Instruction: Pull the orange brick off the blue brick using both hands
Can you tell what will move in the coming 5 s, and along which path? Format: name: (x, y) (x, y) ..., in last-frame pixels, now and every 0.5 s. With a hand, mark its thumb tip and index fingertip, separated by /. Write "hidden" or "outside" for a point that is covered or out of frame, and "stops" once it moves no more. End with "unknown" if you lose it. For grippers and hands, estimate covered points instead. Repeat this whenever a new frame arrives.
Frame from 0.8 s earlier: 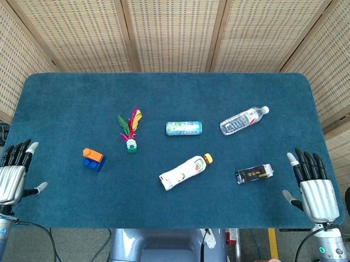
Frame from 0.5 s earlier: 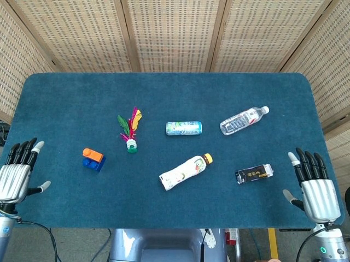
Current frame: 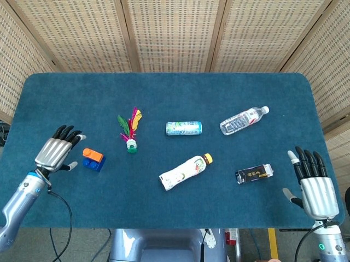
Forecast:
orange brick: (93, 155) (93, 155) (93, 156) (92, 154) (98, 140) (125, 124) (155, 120) (168, 120) (171, 122) stops
blue brick: (95, 163) (95, 163) (95, 163) (95, 161) (107, 147) (136, 132) (166, 126) (178, 126) (181, 127) (180, 128) (179, 129)
left robot hand: (77, 163)/(85, 137) (82, 162)/(90, 143) (87, 162)/(92, 148) (90, 160)/(92, 149) (98, 147)/(97, 135) (124, 133)/(123, 120) (154, 128)/(154, 116) (166, 129)/(166, 117) (170, 131)/(169, 119) stops
right robot hand: (284, 189)/(289, 151) (283, 188)/(287, 151) (281, 188)/(286, 151) (281, 188)/(285, 151) (276, 185)/(279, 148) (262, 175)/(259, 138) (237, 161)/(229, 123) (210, 153)/(201, 114) (194, 149)/(183, 111) (189, 145)/(180, 114) (187, 143)/(180, 119)

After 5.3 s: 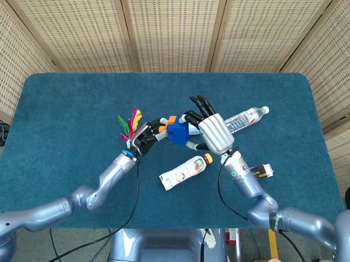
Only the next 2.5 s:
orange brick: (168, 124) (168, 124) (154, 118) (125, 117) (95, 126) (119, 135)
blue brick: (178, 130) (178, 130) (188, 129) (204, 136) (211, 141) (212, 131)
left robot hand: (167, 132)/(167, 122) (167, 132)/(167, 122) (153, 122)/(150, 114) (124, 122)/(122, 111) (94, 131)/(94, 117) (81, 142)/(74, 108)
right robot hand: (186, 143)/(180, 121) (186, 142)/(180, 121) (196, 141)/(191, 120) (212, 147)/(205, 127) (222, 154)/(207, 124) (242, 160)/(229, 125)

